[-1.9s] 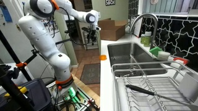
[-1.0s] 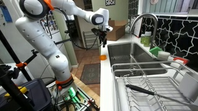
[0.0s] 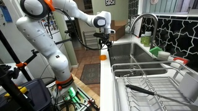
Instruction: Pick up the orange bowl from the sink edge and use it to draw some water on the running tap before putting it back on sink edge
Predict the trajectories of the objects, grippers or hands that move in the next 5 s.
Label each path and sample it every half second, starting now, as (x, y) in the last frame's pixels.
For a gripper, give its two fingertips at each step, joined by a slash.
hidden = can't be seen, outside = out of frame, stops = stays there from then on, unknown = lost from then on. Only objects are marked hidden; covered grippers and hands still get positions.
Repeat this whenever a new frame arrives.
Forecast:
orange bowl: (103, 57) (103, 57) (103, 57) (103, 57) (105, 55) (108, 53) (111, 51) (125, 49) (132, 47) stops
gripper: (108, 51)/(102, 49) (108, 55)/(101, 52) (107, 58)/(101, 56) (106, 60)/(103, 59) (105, 60)/(105, 60) (111, 57)/(110, 57) (112, 55)/(112, 55) (127, 52)/(127, 52) (134, 50)/(134, 50) (133, 49)/(133, 49) (132, 48)/(132, 48)

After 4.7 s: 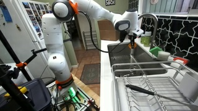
orange bowl: (132, 46) (132, 46) (131, 46) (131, 46) (130, 48) (119, 50) (114, 53) (110, 55) (106, 57) (104, 57) (104, 58)
gripper: (132, 48)/(132, 48) (132, 48)/(132, 48) (131, 48)/(131, 48) (131, 49)/(131, 48) (129, 51)/(129, 50) (120, 53)/(120, 53) (115, 55)/(115, 55) (112, 56)/(112, 56) (106, 60)/(106, 60) (105, 60)/(105, 60) (105, 61)/(105, 61)

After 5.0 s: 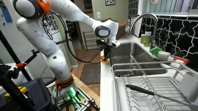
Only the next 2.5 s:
gripper: (105, 61)/(105, 61) (105, 62)/(105, 62) (106, 63)/(106, 60) (108, 62)/(105, 57) (108, 61)/(105, 56) (111, 53)/(108, 49)

